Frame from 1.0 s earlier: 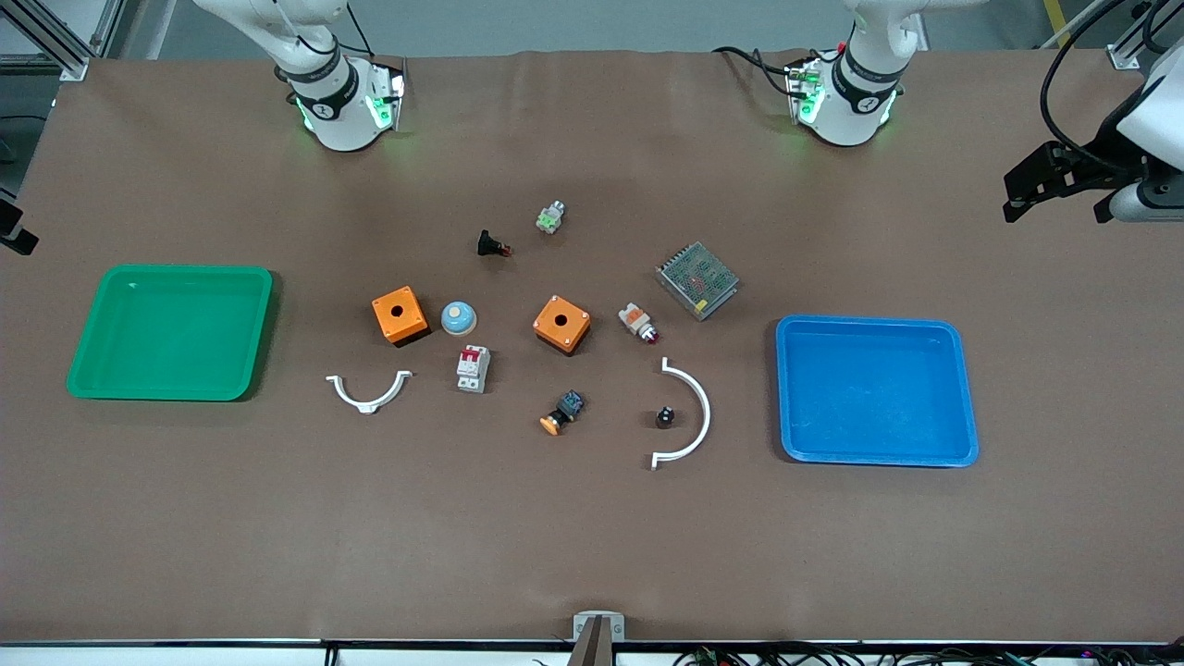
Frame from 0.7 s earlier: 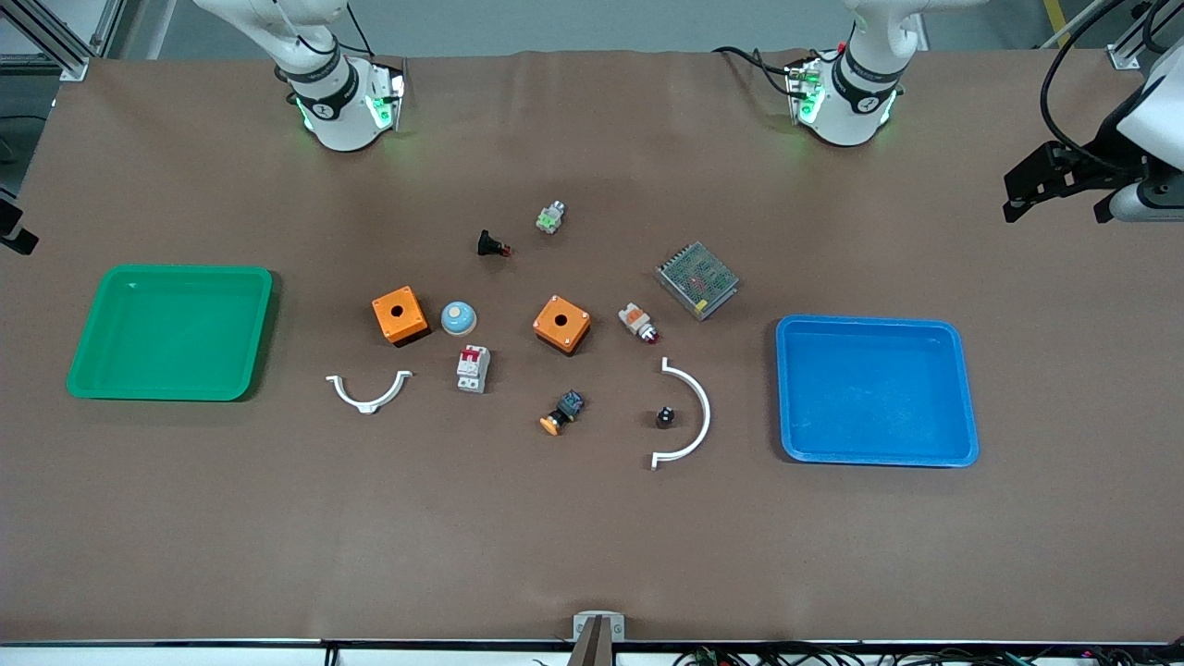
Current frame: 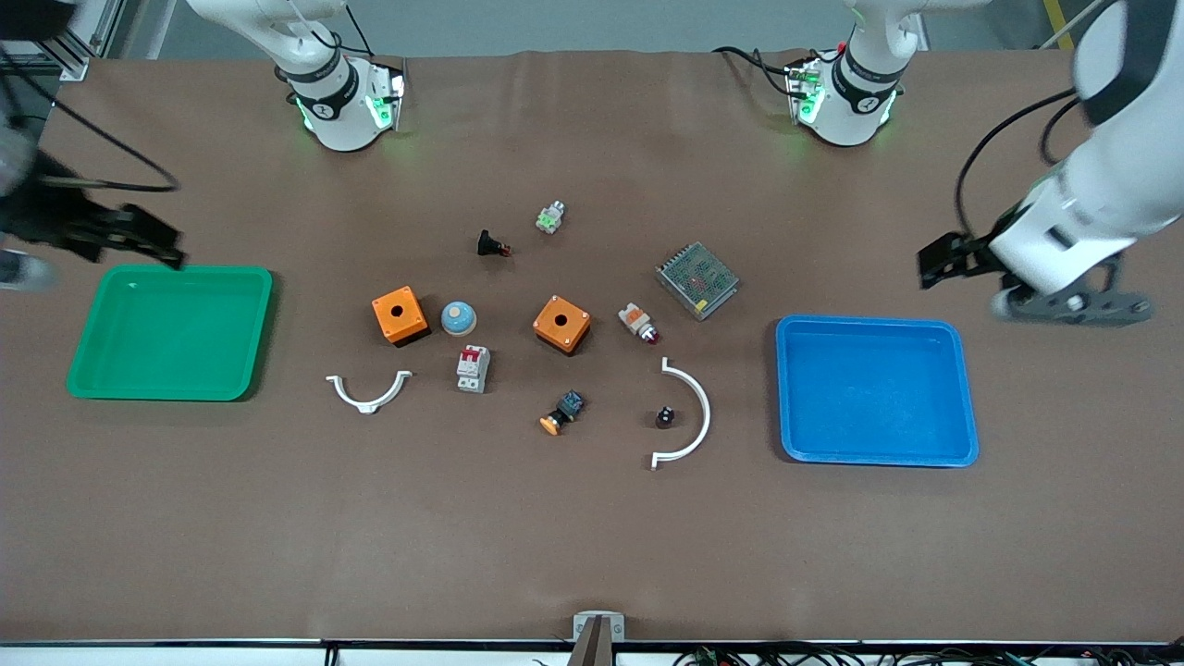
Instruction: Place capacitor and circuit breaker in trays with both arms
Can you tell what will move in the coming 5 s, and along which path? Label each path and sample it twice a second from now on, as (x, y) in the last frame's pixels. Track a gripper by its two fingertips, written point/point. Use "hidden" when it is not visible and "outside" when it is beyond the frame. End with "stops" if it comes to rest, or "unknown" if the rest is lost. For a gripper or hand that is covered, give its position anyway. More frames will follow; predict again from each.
white and red circuit breaker: (474, 368) (474, 368) (474, 368) (474, 368) (474, 368) (467, 367) (307, 344) (138, 337) (118, 341) (143, 340) (156, 337)
small black capacitor: (664, 416) (664, 416) (664, 416) hidden hidden hidden hidden hidden (873, 392) stops
robot's left gripper: (921, 286)/(995, 289) (764, 358)/(825, 355) (669, 405)/(720, 395) (644, 415)/(684, 407) (648, 421)/(682, 415) (656, 424)/(674, 421) (708, 434)/(726, 429) (807, 412)/(826, 407) (859, 400)/(877, 396) (861, 400)/(886, 394) (910, 416)/(965, 407)
robot's right gripper: (116, 257)/(191, 263) (354, 325)/(415, 329) (421, 367)/(472, 371) (437, 369)/(486, 372) (457, 361)/(500, 363) (459, 363)/(479, 364) (321, 340)/(346, 344) (103, 328)/(130, 330) (81, 338)/(105, 336) (135, 338)/(156, 337) (141, 331)/(161, 331)

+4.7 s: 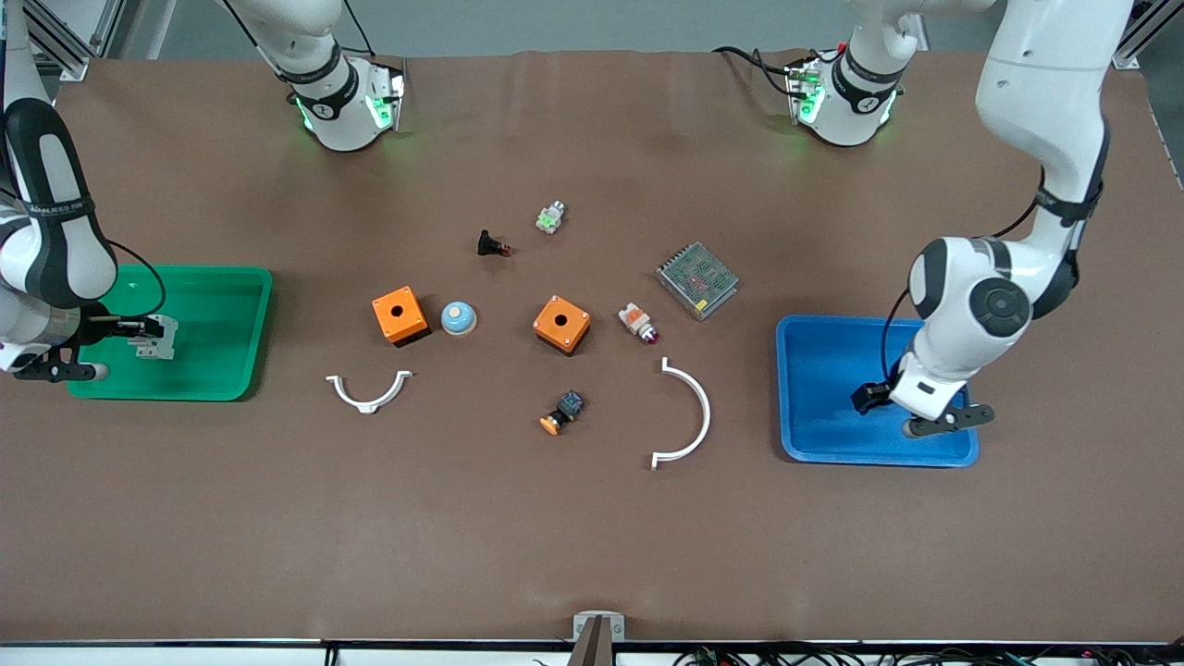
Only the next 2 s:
robot's left gripper: (864, 410)/(906, 402) (963, 388)/(1026, 379) (1028, 302)/(1109, 300) (1008, 252)/(1091, 255) (1002, 220)/(1085, 223)
robot's right gripper: (140, 332)/(160, 332) (127, 331)/(158, 332) (67, 302)/(130, 304) (106, 262)/(171, 263) (52, 218)/(128, 221)

